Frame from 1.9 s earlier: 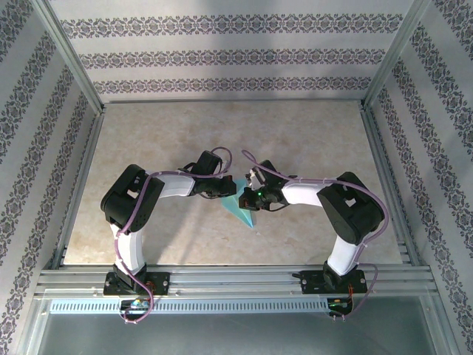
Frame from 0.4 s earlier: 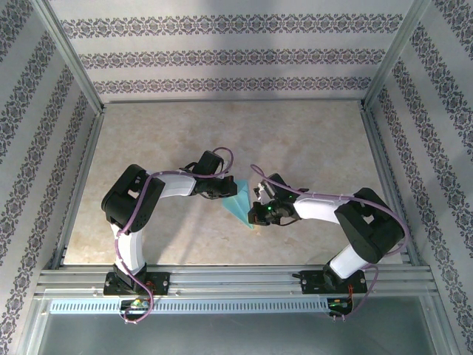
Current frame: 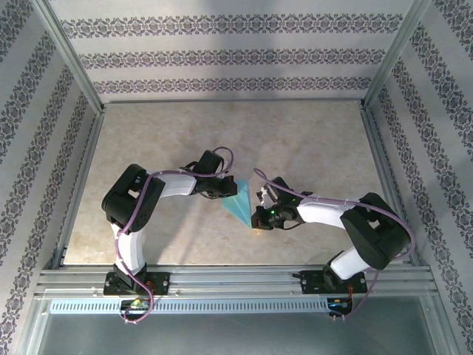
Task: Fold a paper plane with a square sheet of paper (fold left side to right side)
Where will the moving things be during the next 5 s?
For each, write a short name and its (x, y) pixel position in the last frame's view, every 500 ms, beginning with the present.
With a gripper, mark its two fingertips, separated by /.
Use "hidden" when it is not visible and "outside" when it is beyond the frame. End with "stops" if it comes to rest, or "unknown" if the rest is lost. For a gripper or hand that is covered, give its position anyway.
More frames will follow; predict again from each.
light blue folded paper: (238, 200) (238, 200) (237, 199) (237, 198) (241, 188) (252, 154) (251, 151) (248, 147) (245, 144) stops
robot's left gripper: (236, 193)/(236, 193) (236, 191)/(238, 191) (217, 169)/(227, 169) (201, 172)/(213, 172) (198, 167)/(211, 166) (222, 143)/(227, 145) (244, 148)/(246, 150) (244, 146)/(244, 146) stops
robot's right gripper: (252, 226)/(252, 226) (255, 218)/(259, 219) (246, 197)/(254, 197) (241, 194)/(246, 194) (247, 184)/(247, 184) (261, 152)/(261, 151) (255, 153)/(255, 153) (255, 152)/(255, 151) (259, 162)/(265, 158) (250, 162)/(254, 159) (252, 156)/(252, 155)

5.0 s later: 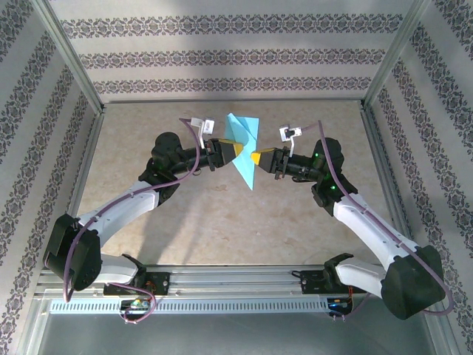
light blue folded paper: (243, 146) (246, 151) (246, 159) (245, 169) (245, 180) (246, 182) (247, 182) (247, 182) (247, 182) (247, 182) (238, 178)
robot's left gripper: (241, 145)/(243, 147) (209, 145)/(220, 149) (149, 155)/(164, 152) (134, 161)/(151, 156) (139, 162)/(156, 157) (150, 161)/(168, 157) (169, 162)/(187, 160) (203, 174)/(216, 171) (224, 178)/(234, 172) (234, 173)/(236, 172) (228, 167)/(228, 167)
robot's right gripper: (251, 156)/(252, 155) (255, 159)/(255, 159) (254, 166)/(254, 166) (250, 174)/(250, 174) (246, 184)/(247, 182) (235, 193)/(248, 181) (255, 184)/(281, 175) (287, 172)/(307, 182) (289, 172)/(305, 183) (291, 171)/(306, 182) (277, 168)/(290, 173)

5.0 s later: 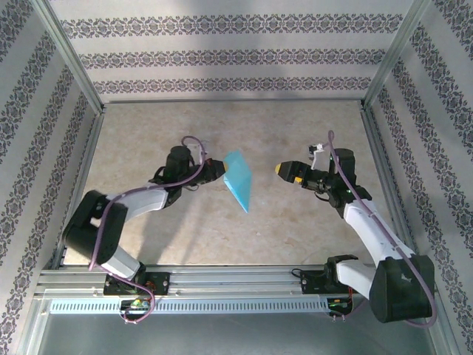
light blue folded paper: (238, 178) (237, 183) (237, 190) (237, 195) (236, 198) (236, 201) (236, 204) (237, 204) (237, 203) (238, 203) (243, 205)
robot's left gripper: (227, 167)/(228, 167) (227, 170)/(227, 170) (227, 176)/(227, 176) (226, 180)/(227, 180) (209, 183)/(218, 184) (227, 198)/(236, 205) (243, 210)/(253, 220) (237, 210)/(247, 221) (236, 212)/(243, 220) (237, 215)/(240, 218) (236, 217)/(237, 217)
robot's right gripper: (277, 168)/(290, 173) (251, 179)/(257, 178) (245, 175)/(248, 174) (243, 174)/(243, 174) (243, 186)/(243, 186) (248, 187)/(248, 187) (248, 186)/(249, 186) (250, 185)/(250, 185) (250, 185)/(250, 185) (251, 185)/(251, 185) (265, 178)/(270, 181)

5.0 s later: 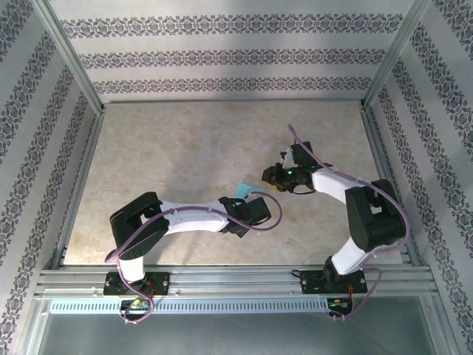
light blue folded paper: (242, 206) (246, 203) (252, 201) (255, 199) stops
robot's left gripper: (236, 217)/(237, 217) (243, 216)/(244, 216) (253, 213)/(254, 213) (259, 209)/(259, 209) (259, 208)/(260, 208) (259, 208)/(259, 207) (259, 207)/(259, 207) (258, 207)/(258, 207) (258, 207)/(258, 207) (255, 205)/(260, 204) (252, 204)/(256, 202)
robot's right gripper: (262, 180)/(266, 183) (284, 180)/(291, 185) (282, 187)/(289, 191) (274, 188)/(280, 192) (265, 191)/(271, 195) (260, 189)/(266, 193) (258, 189)/(264, 193) stops

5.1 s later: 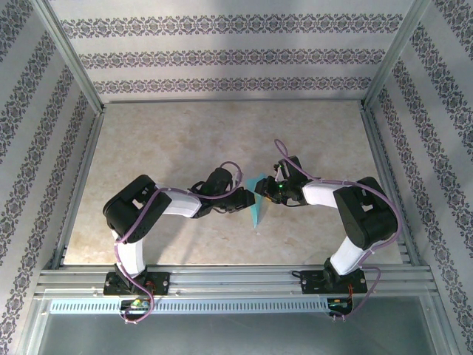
robot's left gripper: (253, 202)/(256, 201) (253, 201)/(253, 201) (251, 202)/(252, 202) (251, 202)/(251, 202) (250, 202)/(250, 202) (250, 201)/(250, 200) (250, 201)/(250, 201) (249, 200)/(250, 200) (249, 200)/(250, 200) (243, 198)/(248, 197) (250, 195)/(251, 194)

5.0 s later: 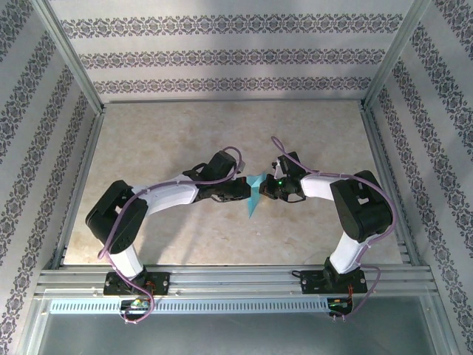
robot's left gripper: (250, 194)/(250, 194) (257, 203)/(257, 203) (255, 209)/(255, 209) (255, 212)/(255, 212) stops
robot's right gripper: (260, 192)/(260, 192) (260, 192)/(260, 192) (260, 192)/(260, 192) (260, 192)/(260, 192) (261, 179)/(261, 179) (257, 189)/(257, 189) (258, 189)/(258, 189) (263, 185)/(263, 185) (268, 179)/(269, 179) (277, 169)/(277, 169) (266, 191)/(266, 191)

